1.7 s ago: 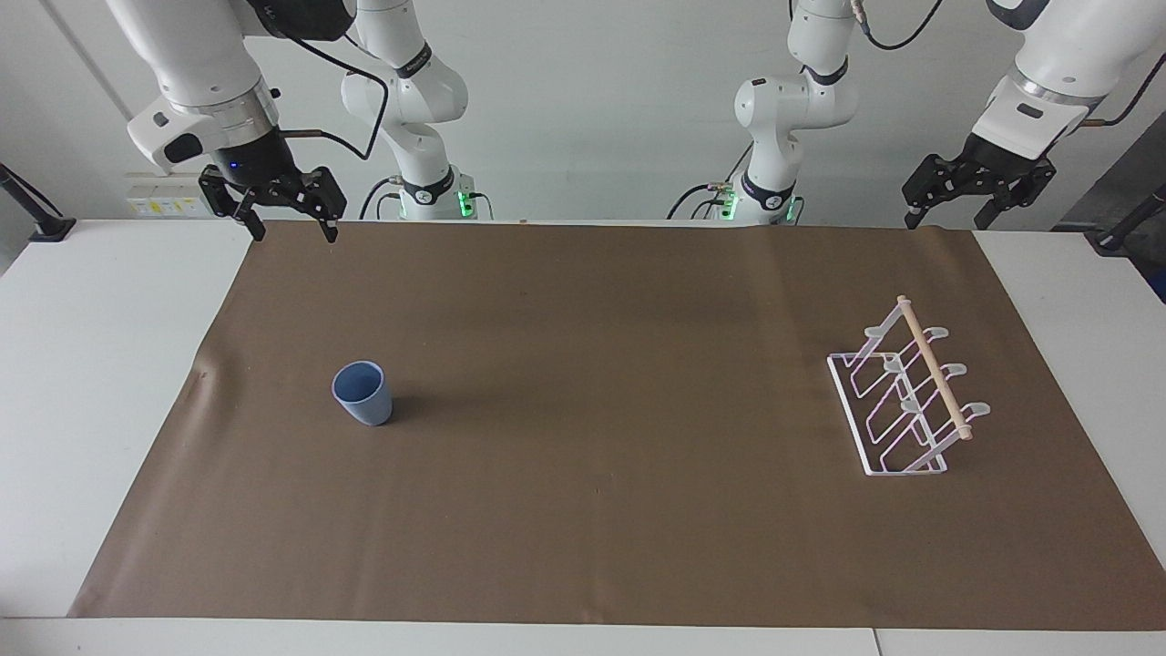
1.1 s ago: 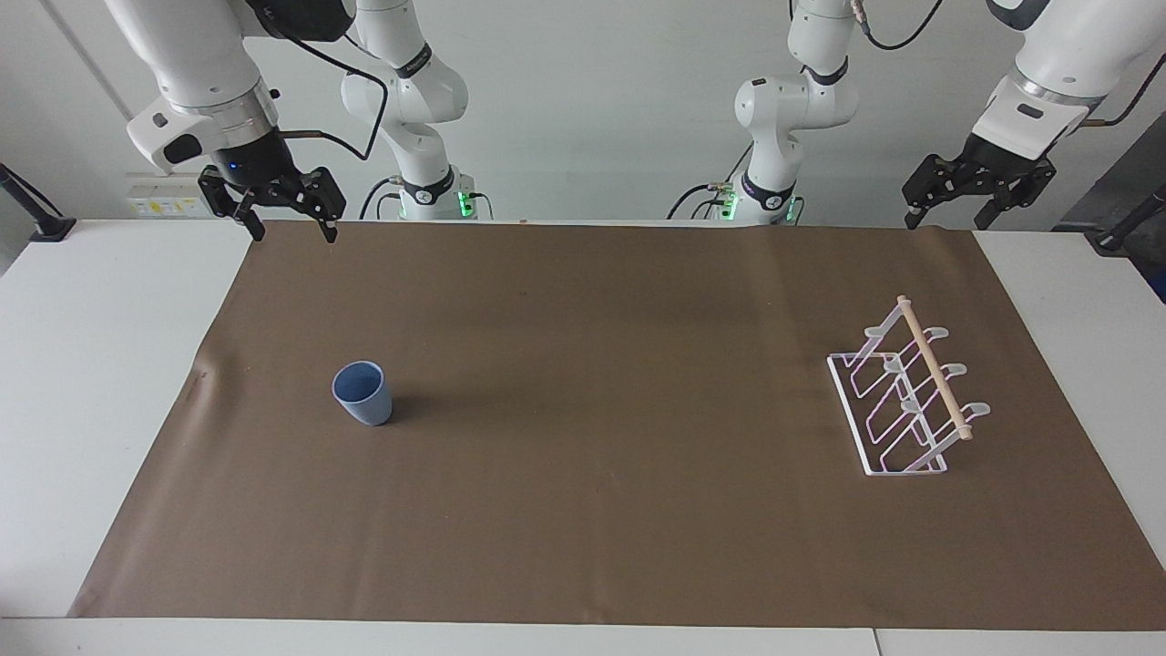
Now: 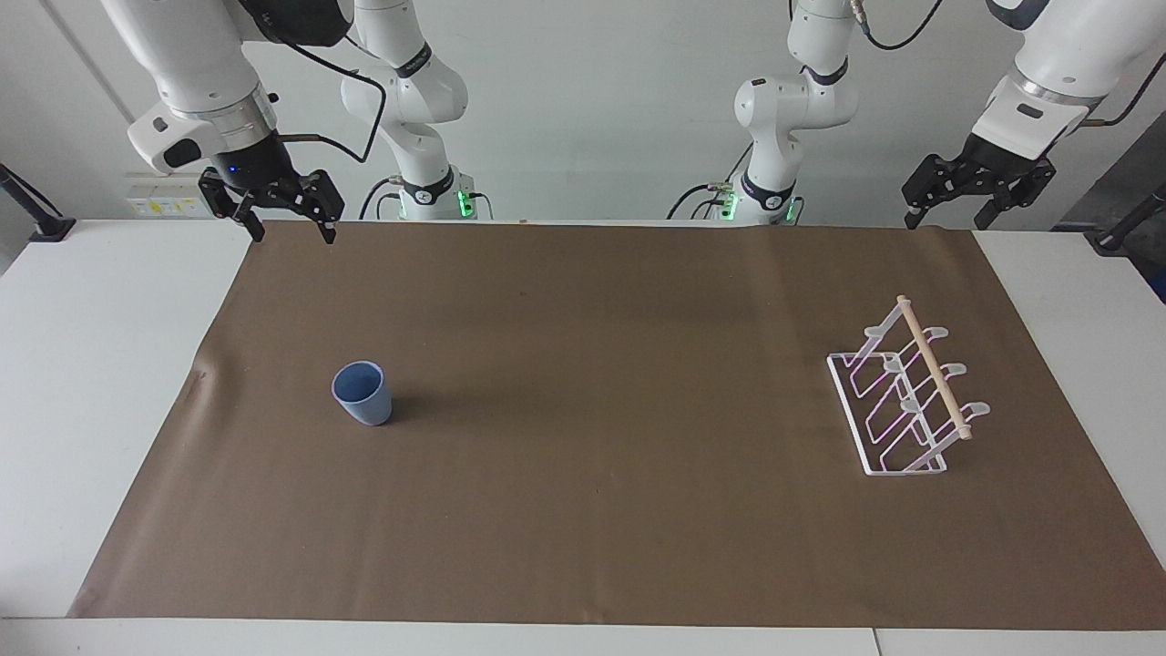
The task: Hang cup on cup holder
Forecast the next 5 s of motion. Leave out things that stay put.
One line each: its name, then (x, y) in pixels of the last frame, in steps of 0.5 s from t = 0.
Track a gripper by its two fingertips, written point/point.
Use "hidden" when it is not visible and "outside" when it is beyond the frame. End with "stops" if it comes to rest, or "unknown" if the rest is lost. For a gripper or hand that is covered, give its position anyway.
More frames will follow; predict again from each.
blue cup: (363, 394) (363, 394) (363, 394) (363, 394) (363, 394) (363, 394) (369, 387) (401, 352) (447, 309) (487, 266) (515, 242)
robot's right gripper: (259, 253)/(325, 255) (284, 312)/(345, 313) (291, 364)/(348, 361) (301, 385)/(357, 381) (306, 393)/(360, 389) (324, 395)/(353, 393) (346, 387)/(349, 387) (375, 357)/(377, 356) (415, 324)/(417, 322) (459, 284)/(460, 282) (491, 258)/(491, 255)

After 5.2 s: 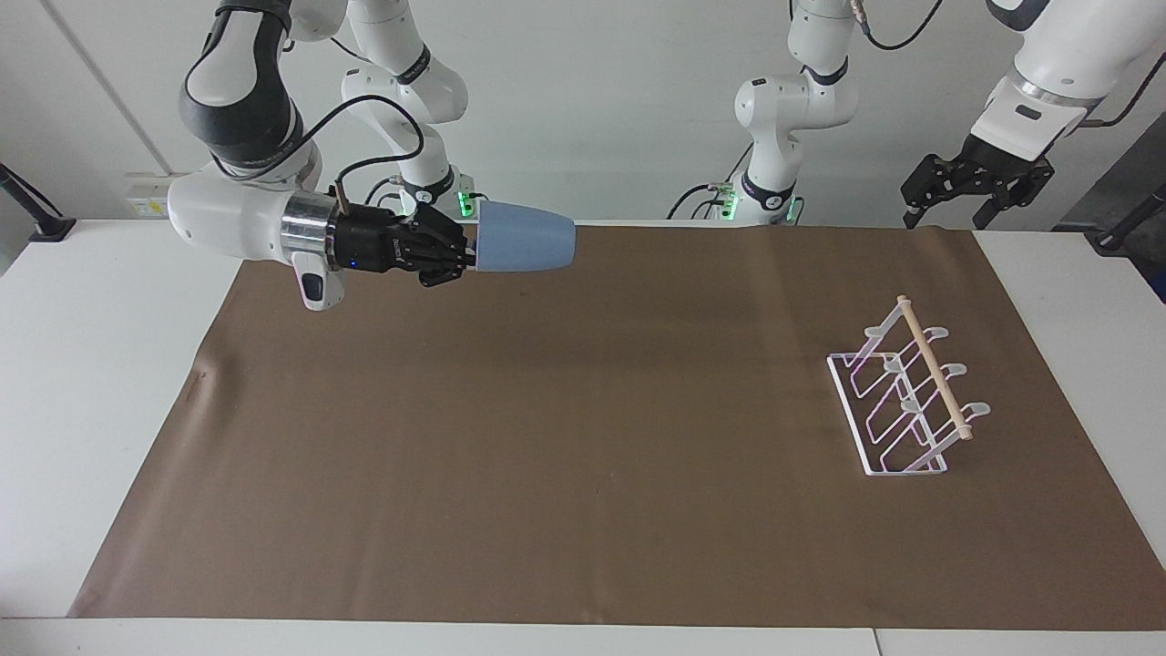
blue cup: (523, 237) (576, 249) (616, 253) (634, 245) stops
robot's left gripper: (912, 223)/(977, 223) (852, 222)/(908, 220) (776, 221)/(804, 203) (748, 233)/(741, 197) (734, 245)/(701, 195) (688, 273)/(660, 216) (664, 271)/(638, 216) (659, 271)/(633, 217) (652, 273)/(626, 220) (652, 276)/(629, 230) (652, 277)/(630, 231)
robot's right gripper: (502, 260)/(503, 258) (584, 276)/(584, 275) (597, 270)/(598, 268) (613, 264)/(613, 262) stops

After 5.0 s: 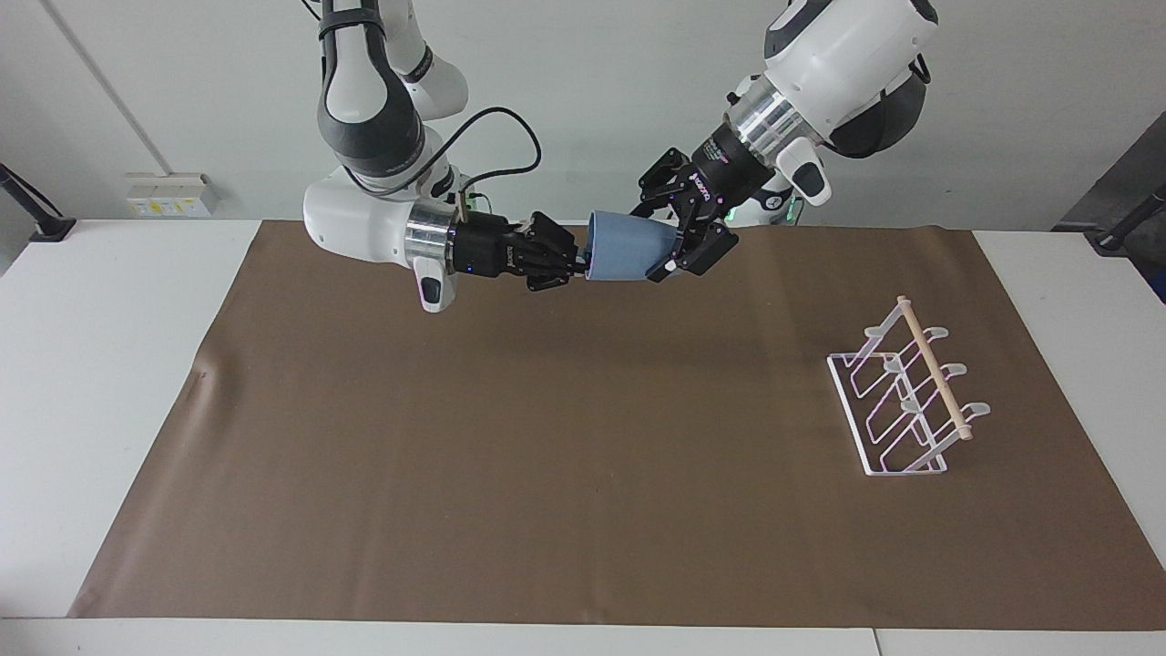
blue cup: (636, 248) (632, 253) (650, 274) (668, 291) (767, 320) (879, 338) (935, 359) (942, 374) (933, 387) (922, 400) (916, 406)
robot's left gripper: (652, 277)/(630, 232) (654, 282)/(633, 241) (667, 295)/(647, 257) (705, 317)/(690, 284) (786, 337)/(778, 306) (908, 355)/(898, 324) (952, 372)/(952, 337) (953, 394)/(958, 358) (938, 408)/(946, 372) (926, 422)/(936, 386) (924, 422)/(934, 387)
robot's right gripper: (608, 268)/(608, 266) (603, 278)/(607, 255) (581, 294)/(591, 267) (518, 323)/(551, 288) (443, 352)/(492, 325) (350, 365)/(407, 346) (299, 347)/(363, 336) (244, 289)/(310, 288) (211, 243)/(272, 251) (217, 232)/(274, 243) (218, 231)/(283, 237)

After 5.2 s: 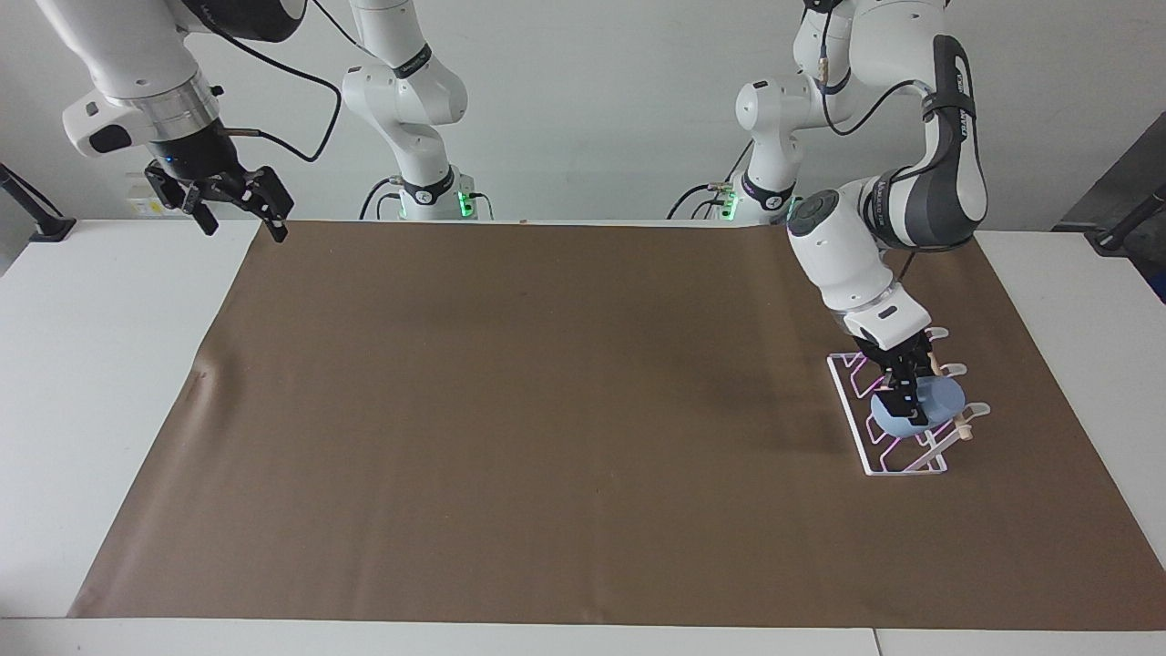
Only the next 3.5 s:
blue cup: (916, 406) (886, 424) stops
robot's left gripper: (919, 424)/(931, 382) (920, 423)/(933, 380) (905, 392)/(924, 350) (872, 343)/(912, 312) (872, 305)/(930, 291) (896, 275)/(959, 271) (902, 241)/(966, 240) (903, 238)/(967, 237)

